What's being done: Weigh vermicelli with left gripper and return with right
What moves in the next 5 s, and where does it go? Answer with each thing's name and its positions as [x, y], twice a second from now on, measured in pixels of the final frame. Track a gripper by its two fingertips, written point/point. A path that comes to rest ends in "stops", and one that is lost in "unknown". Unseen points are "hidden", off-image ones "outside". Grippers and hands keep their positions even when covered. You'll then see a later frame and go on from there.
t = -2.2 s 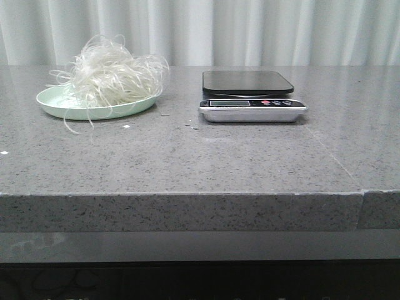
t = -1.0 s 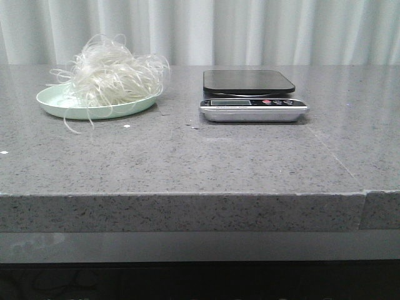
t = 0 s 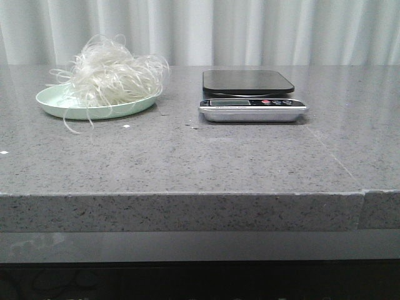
white vermicelli bundle: [114, 77] [114, 77] [114, 77] [114, 77] [114, 78] [113, 80] [106, 72] hidden [246, 17] [243, 38] [240, 55]
left gripper: outside outside outside outside [43, 40]/[88, 44] [76, 71]/[109, 72] [89, 58]/[99, 57] outside outside [227, 12]/[252, 14] outside

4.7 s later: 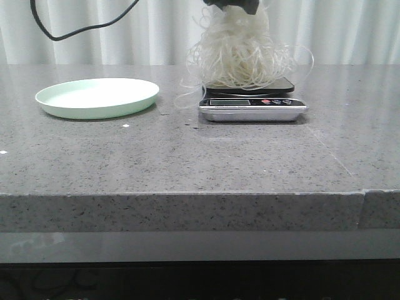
white vermicelli bundle: [240, 54] [239, 55] [239, 55] [239, 55] [239, 55] [239, 55] [239, 55] [239, 56] [239, 60] [235, 60] [202, 30]
right gripper: outside outside outside outside outside outside outside [234, 35]/[271, 29] [215, 70]/[242, 63] [225, 72]/[235, 68] outside

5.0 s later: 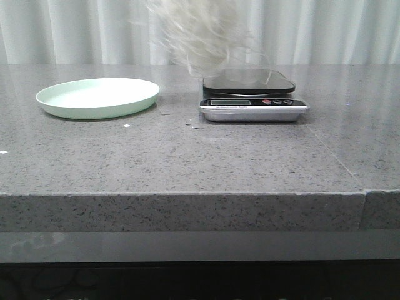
white vermicelli bundle: [201, 29] [147, 47] [93, 64] [94, 73] [89, 73] stops
right gripper: outside outside [84, 26]/[94, 24] [80, 51]/[109, 45] outside outside outside outside outside outside outside

